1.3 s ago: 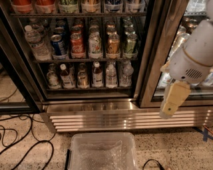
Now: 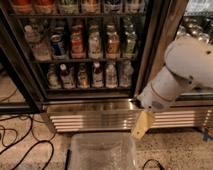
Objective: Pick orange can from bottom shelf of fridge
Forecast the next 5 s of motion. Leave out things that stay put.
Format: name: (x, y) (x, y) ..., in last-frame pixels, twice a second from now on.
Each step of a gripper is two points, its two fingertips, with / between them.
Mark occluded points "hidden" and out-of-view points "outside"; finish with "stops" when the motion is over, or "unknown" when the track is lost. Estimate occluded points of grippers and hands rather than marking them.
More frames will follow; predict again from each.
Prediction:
gripper with yellow fingers: (134, 139)/(138, 98) (116, 146)/(125, 110) (111, 148)/(121, 113) (105, 148)/(116, 114) (92, 142)/(107, 112) (84, 136)/(102, 108) (83, 137)/(102, 111) (81, 136)/(102, 113) (82, 134)/(103, 115) (80, 133)/(102, 115) (78, 129)/(101, 113)

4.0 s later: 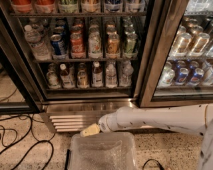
gripper with yellow fingers: (82, 134)/(103, 115) (80, 133)/(102, 115) (78, 129)/(101, 113) (76, 124)/(100, 111) (74, 121)/(100, 110) (74, 119)/(99, 108) (73, 113)/(100, 104) (72, 111)/(100, 102) (69, 104)/(96, 96) (68, 98)/(92, 91) (69, 94)/(89, 88)

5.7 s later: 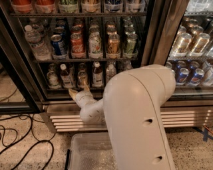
gripper with yellow fingers: (70, 90)/(86, 84) (70, 88)/(85, 83) (71, 87)/(87, 82) (73, 86)/(88, 82) (75, 85)/(89, 81) (76, 84)/(89, 80) (76, 83)/(90, 79) (76, 80)/(90, 77) (77, 79)/(90, 76) stops

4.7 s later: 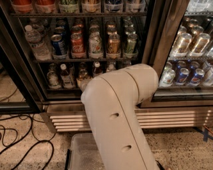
orange can: (84, 77) (85, 78) (86, 77) (86, 77) (86, 77) (85, 77) (84, 77) (84, 77) (82, 77) (83, 81) (84, 85)
gripper with yellow fingers: (78, 79)/(90, 76) (78, 79)/(91, 77) (78, 79)/(92, 77) (78, 78)/(93, 77) (78, 78)/(93, 77) (77, 78)/(92, 77) (77, 78)/(91, 77) (76, 79)/(90, 77) (73, 79)/(88, 77) (74, 83)/(89, 82) (75, 87)/(90, 86)

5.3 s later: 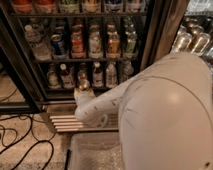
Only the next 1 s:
orange can: (85, 88) (84, 94) (83, 95)
gripper with yellow fingers: (76, 89)/(91, 89) (75, 94)/(91, 96) (74, 95)/(90, 97)

